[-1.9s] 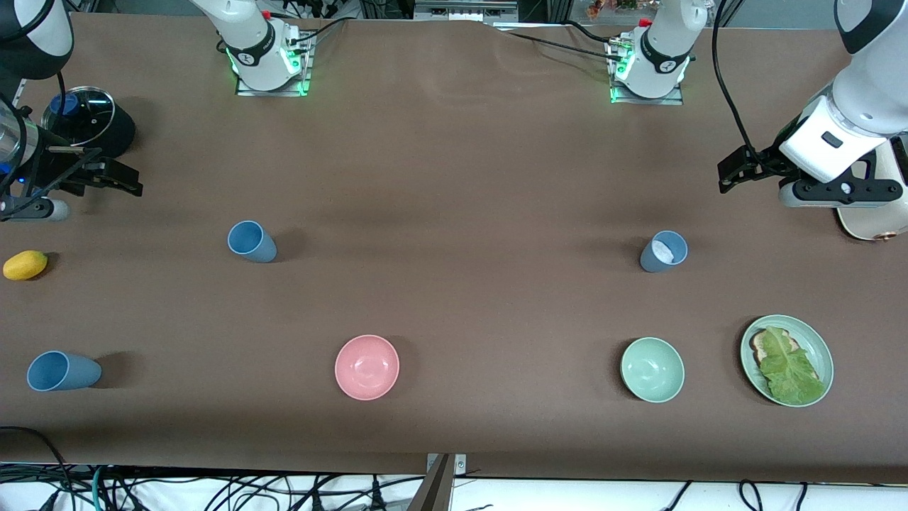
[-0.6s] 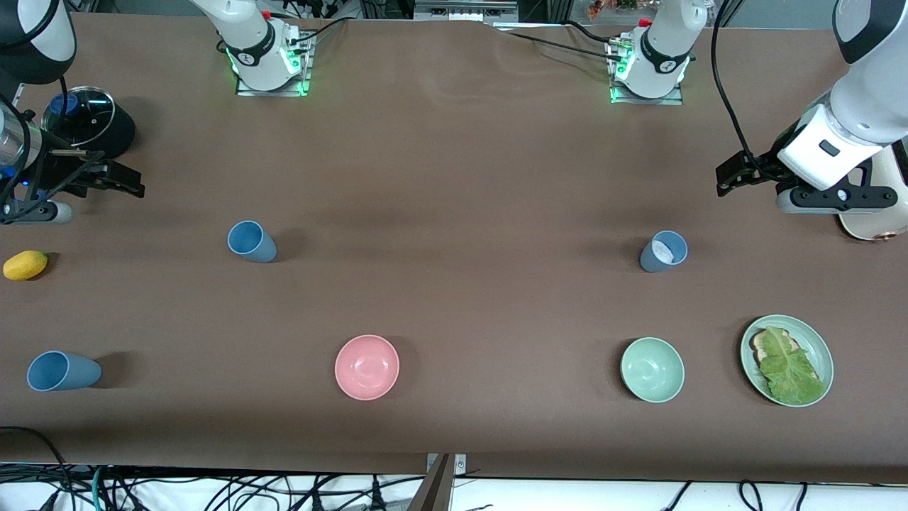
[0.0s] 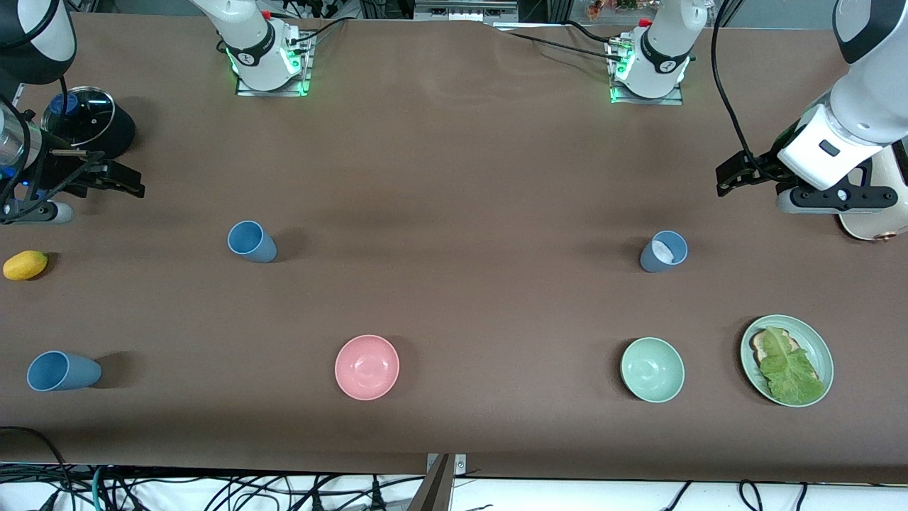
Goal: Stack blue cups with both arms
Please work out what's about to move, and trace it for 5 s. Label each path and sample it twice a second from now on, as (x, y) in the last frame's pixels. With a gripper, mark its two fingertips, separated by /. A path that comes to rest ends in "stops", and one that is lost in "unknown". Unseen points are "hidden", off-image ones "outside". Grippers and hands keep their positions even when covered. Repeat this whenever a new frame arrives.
pale blue cup with whitish interior: (663, 251) (663, 251) (663, 251) (663, 251) (663, 251) (663, 251) (663, 251) (667, 250) (667, 250) (659, 249) (605, 244)
robot's left gripper: (721, 190)/(775, 191) (721, 190)/(775, 191) (721, 190)/(775, 191) (721, 191)/(775, 191) (717, 196)/(769, 197) (696, 241)/(742, 245) (664, 256)/(703, 261) (665, 254)/(699, 261) (669, 245)/(702, 251) (677, 257)/(682, 257) (652, 255)/(654, 255)
robot's right gripper: (88, 193)/(141, 193) (88, 193)/(141, 193) (90, 194)/(142, 194) (93, 195)/(145, 195) (146, 213)/(192, 211) (190, 233)/(230, 231) (199, 238)/(237, 236) (222, 239)/(232, 239) (231, 244)/(233, 243) (229, 250)/(231, 249) (226, 249)/(228, 249)

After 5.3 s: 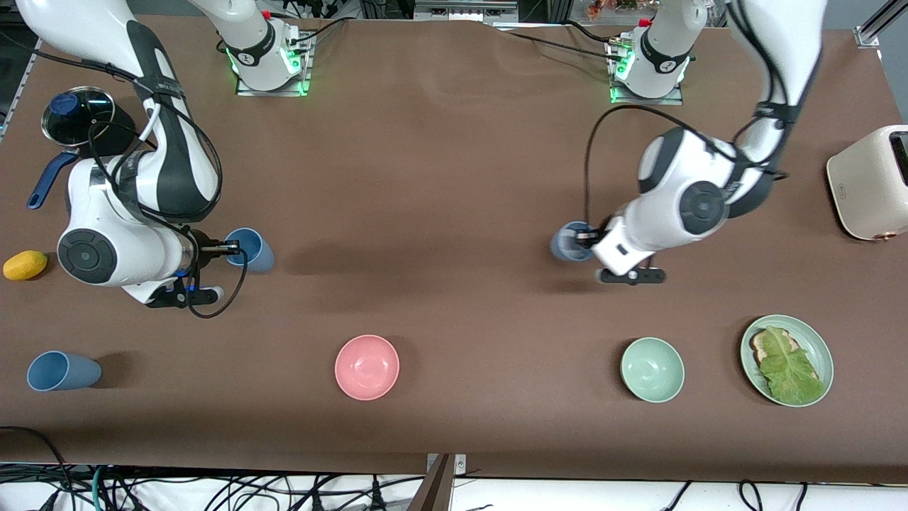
blue cup: (250, 250) (291, 245) (360, 235) (452, 220) (505, 218) (512, 221) (513, 225) stops
pale blue cup with whitish interior: (572, 241) (531, 239) (512, 236) stops
robot's left gripper: (588, 243)/(590, 243) (526, 243)/(529, 243) (529, 237)/(559, 235) (606, 209)/(655, 207) (707, 203)/(762, 212) (719, 193)/(774, 199) (720, 182)/(775, 188) stops
robot's right gripper: (225, 248)/(227, 248) (249, 247)/(251, 247) (339, 225)/(341, 226) (443, 206)/(445, 207) (493, 202)/(495, 203) (501, 205)/(503, 206) (497, 203)/(507, 211) (440, 206)/(476, 228) (347, 241)/(386, 256) (266, 244)/(308, 254) (173, 210)/(217, 218)

